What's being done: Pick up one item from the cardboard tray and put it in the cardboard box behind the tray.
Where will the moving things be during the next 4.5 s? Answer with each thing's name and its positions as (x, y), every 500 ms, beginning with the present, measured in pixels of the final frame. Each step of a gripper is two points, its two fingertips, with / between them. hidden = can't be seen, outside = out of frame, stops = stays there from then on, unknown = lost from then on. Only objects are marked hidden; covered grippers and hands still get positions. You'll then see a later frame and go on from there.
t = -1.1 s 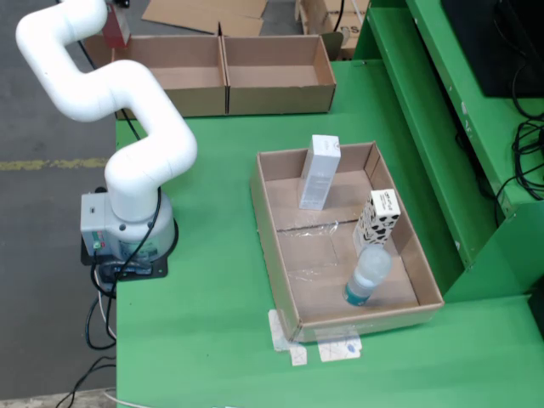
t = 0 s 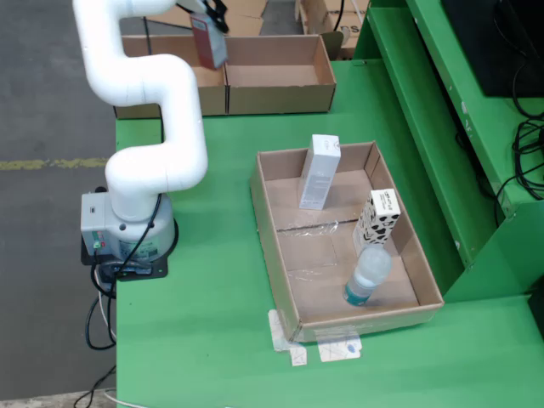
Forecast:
red and white carton: (208, 40) (206, 52) (188, 51) (190, 57) (194, 63) (195, 69) (195, 69) (195, 69) (198, 75) (202, 82)
black two-finger gripper: (226, 31)/(202, 20) (224, 43)/(199, 33) (203, 40)/(178, 32) (205, 47)/(179, 38) (209, 55)/(183, 46) (209, 61)/(183, 53) (209, 61)/(183, 53) (209, 61)/(183, 53) (214, 58)/(176, 54) (219, 55)/(169, 56)

